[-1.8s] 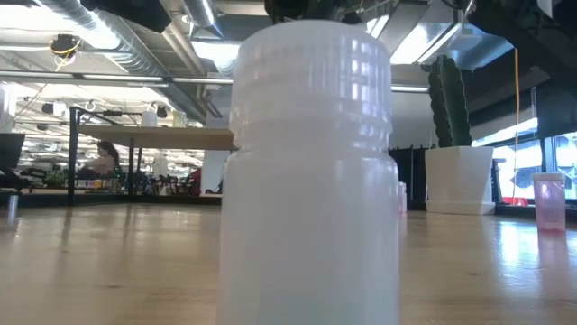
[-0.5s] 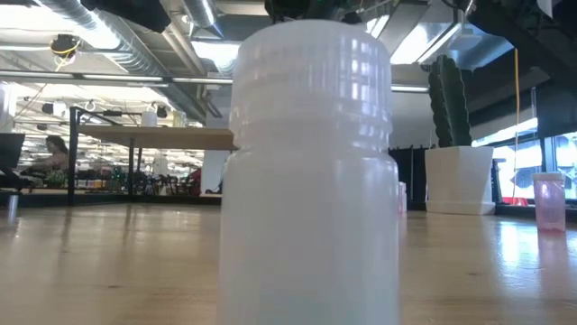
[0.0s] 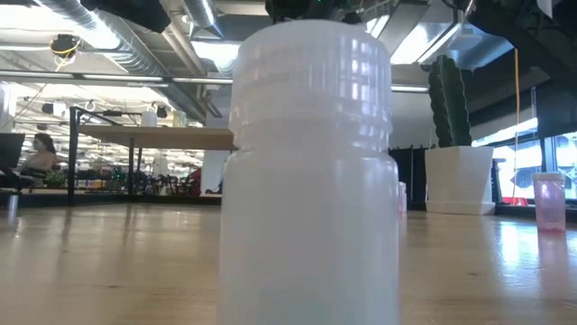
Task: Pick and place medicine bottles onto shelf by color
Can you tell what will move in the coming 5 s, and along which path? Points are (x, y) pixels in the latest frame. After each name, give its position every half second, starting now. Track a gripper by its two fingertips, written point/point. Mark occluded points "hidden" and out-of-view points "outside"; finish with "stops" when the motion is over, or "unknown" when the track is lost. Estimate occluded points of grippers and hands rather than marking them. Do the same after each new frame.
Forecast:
robot's right gripper: (283, 106)/(290, 107) (283, 106)/(289, 107) (285, 98)/(291, 100) (281, 77)/(283, 81) (274, 92)/(274, 92) (276, 115)/(277, 115) (273, 118)/(273, 118) (277, 118)/(277, 118) (279, 110)/(279, 110) (307, 47)/(307, 47) (327, 16)/(327, 16)

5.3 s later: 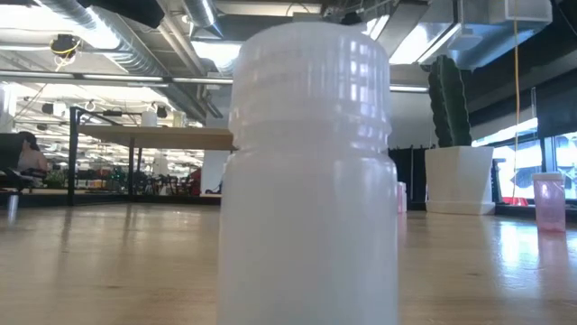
robot's left gripper: (158, 25)/(162, 19) (152, 31)/(155, 23) (140, 34)/(142, 25) (118, 36)/(116, 24) (120, 36)/(118, 24) (128, 34)/(127, 23) (132, 32)/(131, 22) (137, 34)/(138, 24) stops
robot's right gripper: outside outside outside (434, 36)/(434, 36) (450, 39)/(450, 40) (467, 40)/(478, 50) (527, 117)/(533, 122) (530, 147)/(537, 152) (551, 174)/(555, 175) (530, 177)/(536, 178) (539, 187)/(544, 186)

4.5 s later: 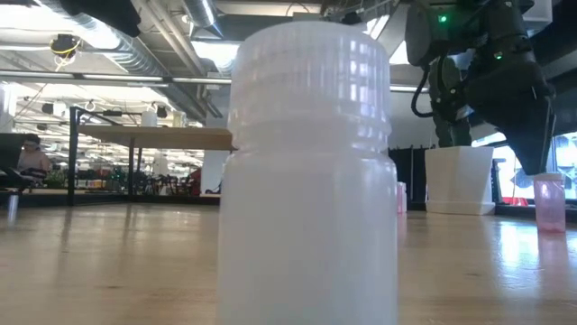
pink medicine bottle: (550, 202) (550, 202) (536, 191) (505, 168) (466, 134) hidden hidden hidden hidden hidden hidden
robot's right gripper: (531, 177)/(537, 178) (539, 189)/(544, 187) (541, 197)/(546, 195) (527, 188)/(533, 187) (428, 105)/(435, 113) (327, 108)/(332, 116) (309, 172)/(314, 175) (305, 178)/(310, 181) (300, 179)/(308, 181) (301, 176)/(309, 180) (299, 151)/(309, 155)

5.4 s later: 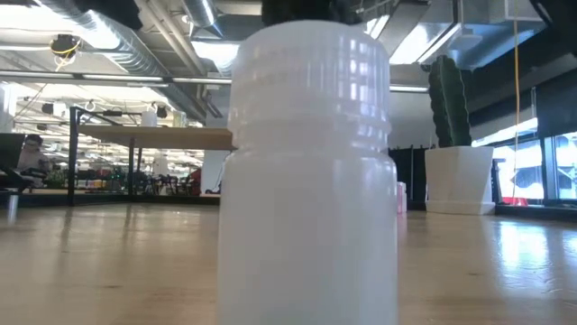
robot's left gripper: (140, 27)/(137, 16) (209, 31)/(207, 19) (262, 66)/(263, 57) (269, 81)/(271, 74) (270, 80)/(273, 73) (271, 102)/(279, 89) (286, 145)/(296, 137) (294, 173)/(306, 172) (300, 172)/(311, 168) (302, 171)/(314, 167) (304, 174)/(316, 170)
robot's right gripper: (302, 84)/(310, 96) outside/(321, 4) outside outside stops

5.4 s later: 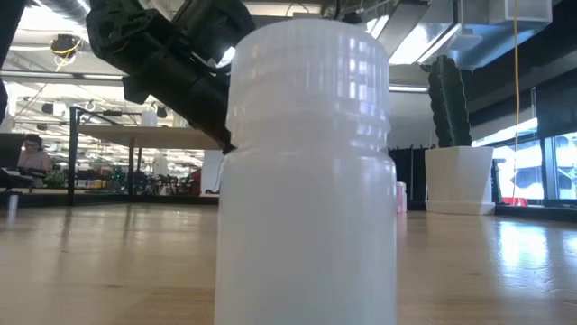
robot's left gripper: (304, 177)/(314, 174) (303, 177)/(314, 175) (304, 177)/(312, 175) (305, 176)/(311, 175) (308, 159)/(313, 157) (267, 83)/(270, 77) (238, 36)/(243, 30) (236, 49)/(242, 45) (237, 90)/(244, 89) (242, 98)/(248, 96) (241, 98)/(247, 97)

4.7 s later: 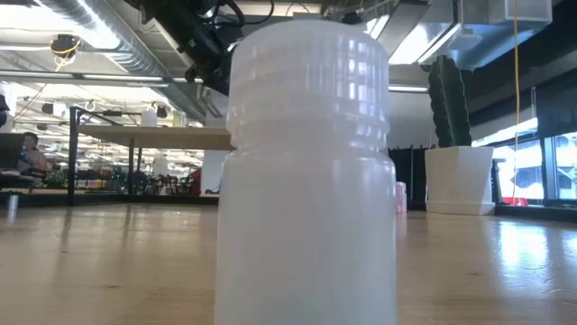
robot's left gripper: (241, 98)/(248, 97) (241, 98)/(247, 97) (238, 100)/(245, 99) (238, 107)/(245, 106) (237, 107)/(244, 106) (236, 107)/(246, 106) (235, 104)/(247, 104) (234, 79)/(245, 78) (212, 47)/(217, 39) (136, 61)/(124, 27) outside

